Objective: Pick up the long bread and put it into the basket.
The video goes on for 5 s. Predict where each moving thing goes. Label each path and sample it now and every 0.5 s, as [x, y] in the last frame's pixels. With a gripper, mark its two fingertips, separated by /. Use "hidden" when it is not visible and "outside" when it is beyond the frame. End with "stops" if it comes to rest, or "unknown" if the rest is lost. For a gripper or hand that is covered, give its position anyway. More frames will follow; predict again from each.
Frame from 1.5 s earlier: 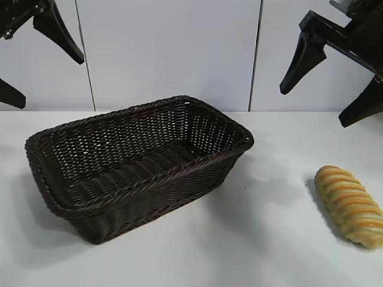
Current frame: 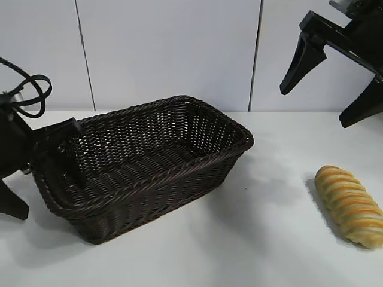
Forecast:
dark wicker basket: [138, 166] [150, 165] [170, 135] [179, 135] [174, 149] [170, 163] stops
left gripper: [25, 218]/[83, 187] [51, 189]/[68, 183] [74, 146]/[88, 142] [86, 135]/[104, 130] [73, 133]/[110, 122] [60, 130]/[116, 115] outside outside outside outside outside

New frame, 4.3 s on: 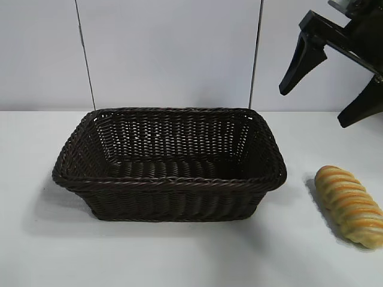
long ridged bread: [350, 206] [350, 206] [350, 206] [350, 206] [350, 206] [350, 206] [350, 206] [351, 207] [353, 201] [353, 155] [333, 104]
right gripper: [282, 94]/[342, 126] [282, 94]/[342, 126] [283, 95]/[342, 125] [292, 102]/[353, 127] [318, 118]/[373, 130] [334, 138]/[382, 142] [332, 164]/[382, 167] [336, 187]/[379, 191] [345, 193]/[372, 195] [349, 147]/[369, 148] [327, 97]/[347, 97]

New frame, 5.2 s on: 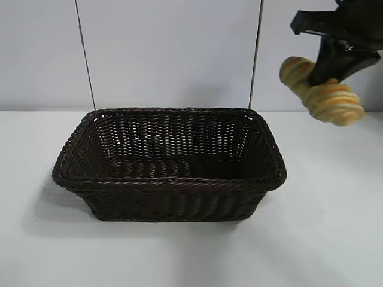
long ridged bread: [321, 91] [210, 97] [173, 126] [163, 148] [159, 169] [157, 178] stops
right gripper: [314, 84]/[333, 84] [204, 93]/[220, 89] [172, 126]/[181, 119] [160, 140]/[171, 129] [153, 150]/[167, 135] [142, 105]/[186, 87] [184, 64]/[239, 57] [246, 49]/[300, 47] [311, 47]/[367, 46] [330, 46]/[380, 46] [352, 23]/[382, 24]

